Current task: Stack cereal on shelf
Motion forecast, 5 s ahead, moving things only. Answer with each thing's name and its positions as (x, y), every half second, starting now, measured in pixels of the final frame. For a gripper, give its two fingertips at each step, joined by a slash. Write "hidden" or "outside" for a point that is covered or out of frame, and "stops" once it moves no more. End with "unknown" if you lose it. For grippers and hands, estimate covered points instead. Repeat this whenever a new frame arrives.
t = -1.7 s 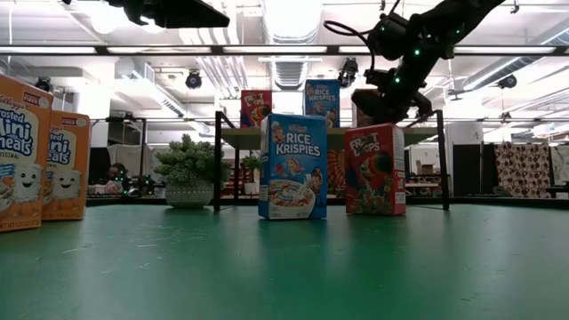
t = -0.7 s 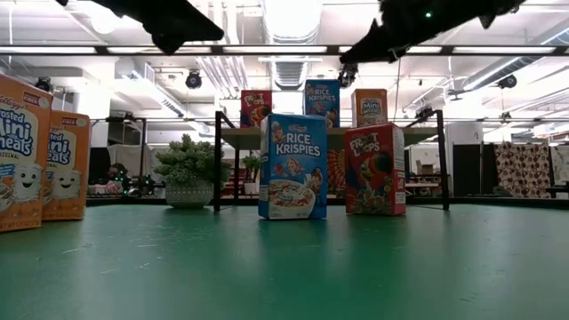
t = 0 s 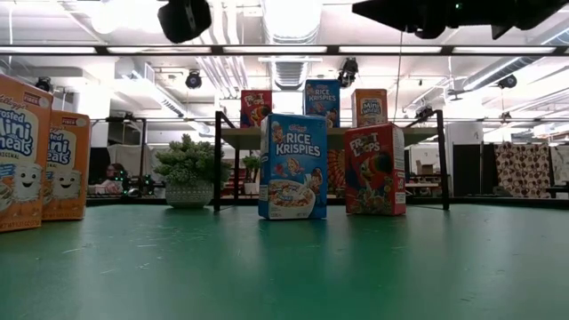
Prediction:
robot's left gripper: outside (89, 61)/(87, 55) (77, 82)/(62, 78) (61, 116)/(52, 111) (70, 107)/(63, 98) (69, 114)/(61, 109) (71, 121)/(65, 117) (67, 119)/(59, 113) (70, 108)/(58, 99) (74, 119)/(63, 115) (70, 131)/(61, 129)
robot's right gripper: (352, 9)/(352, 9) (354, 10)/(354, 10) (354, 12)/(354, 12) (354, 15)/(354, 15) (354, 18)/(354, 18) (354, 20)/(354, 20) stops

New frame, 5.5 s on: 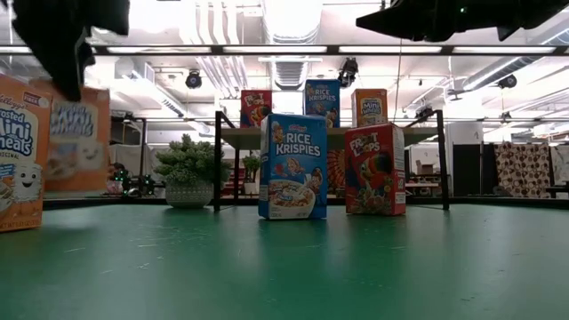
orange Mini Wheats cereal box: (73, 137) (180, 39) (267, 2) (299, 7) (325, 25) (350, 43) (372, 62) (379, 79) (378, 88) (372, 95) (372, 95)
robot's left gripper: (81, 108)/(76, 102) (169, 20)/(166, 6) outside outside outside (337, 20)/(345, 19) (357, 39)/(366, 38) (363, 50)/(372, 51) (364, 59)/(374, 60) (364, 55)/(375, 56) (337, 0)/outside
robot's right gripper: (357, 22)/(357, 22) (384, 12)/(383, 13) outside outside outside outside outside outside outside outside outside

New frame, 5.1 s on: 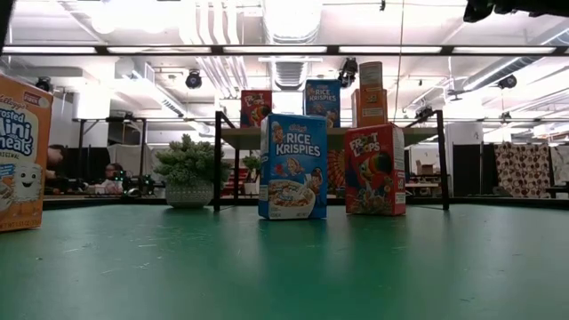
robot's left gripper: outside outside (240, 3)/outside (241, 12)/(244, 5) (228, 7)/outside (228, 10)/(230, 3) stops
robot's right gripper: outside (408, 28)/(408, 28) (390, 27)/(390, 27) (377, 27)/(377, 27) (376, 42)/(376, 42) (375, 67)/(375, 67) (374, 59)/(374, 59) (366, 71)/(366, 71) (369, 80)/(369, 80) (370, 75)/(370, 75) (358, 70)/(358, 70)

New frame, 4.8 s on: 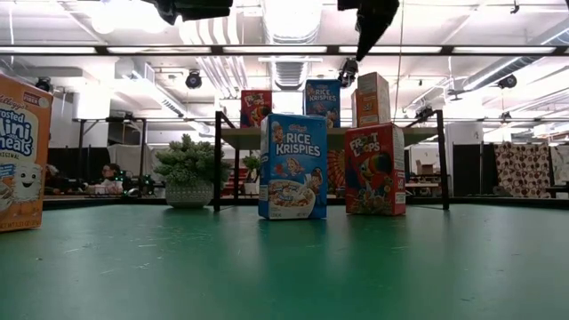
robot's right gripper: (358, 63)/(358, 63) (355, 76)/(355, 76) (357, 77)/(357, 77) (352, 81)/(352, 81) (372, 69)/(372, 69) (370, 87)/(370, 87) (369, 89)/(369, 89) (365, 76)/(365, 76) (357, 80)/(357, 80) (358, 86)/(358, 86) (359, 85)/(359, 85)

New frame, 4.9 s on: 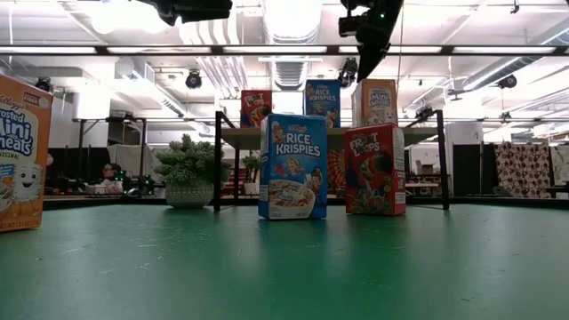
blue Rice Krispies cereal box: (293, 166) (293, 166) (293, 166) (293, 166) (293, 166) (293, 166) (293, 166) (293, 166) (297, 159) (313, 114) (322, 53)
robot's left gripper: (228, 14)/(230, 7) (228, 14)/(230, 7) (228, 14)/(230, 7) (233, 23)/(235, 10) (256, 41)/(257, 24) (279, 79)/(283, 69) (285, 122)/(292, 117) (283, 128)/(290, 125) (285, 127)/(289, 125) (303, 75)/(304, 70) (314, 25)/(312, 19)
robot's right gripper: (359, 85)/(359, 85) (360, 85)/(360, 85) (360, 76)/(360, 76) (357, 19)/(357, 19) (362, 17)/(362, 17) (372, 27)/(372, 27) (375, 34)/(375, 34) (375, 38)/(375, 38) stops

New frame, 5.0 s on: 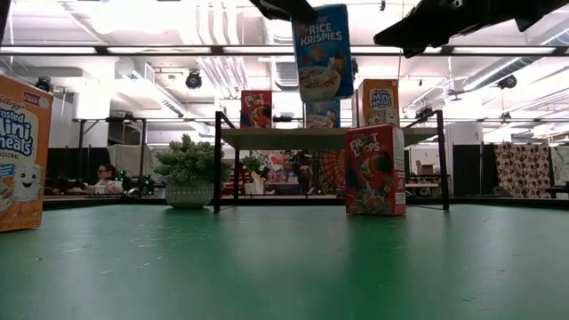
blue Rice Krispies cereal box: (322, 53) (317, 73) (321, 79) (324, 88) (328, 96) stops
robot's left gripper: (314, 25)/(312, 19) (307, 47)/(310, 44) (311, 55)/(313, 52) (316, 69)/(318, 67) (318, 72)/(321, 70) (314, 69)/(318, 68) (295, 59)/(296, 56) (284, 48)/(287, 44) (292, 56)/(296, 53) (303, 74)/(305, 73) (305, 75)/(306, 74)
robot's right gripper: (375, 39)/(375, 39) (375, 39)/(375, 39) (376, 40)/(376, 40) (376, 40)/(376, 40) (376, 40)/(376, 40) (376, 40)/(376, 40) (377, 44)/(377, 44) (376, 63)/(376, 63) (366, 68)/(366, 68) (361, 76)/(361, 76) (352, 83)/(352, 83)

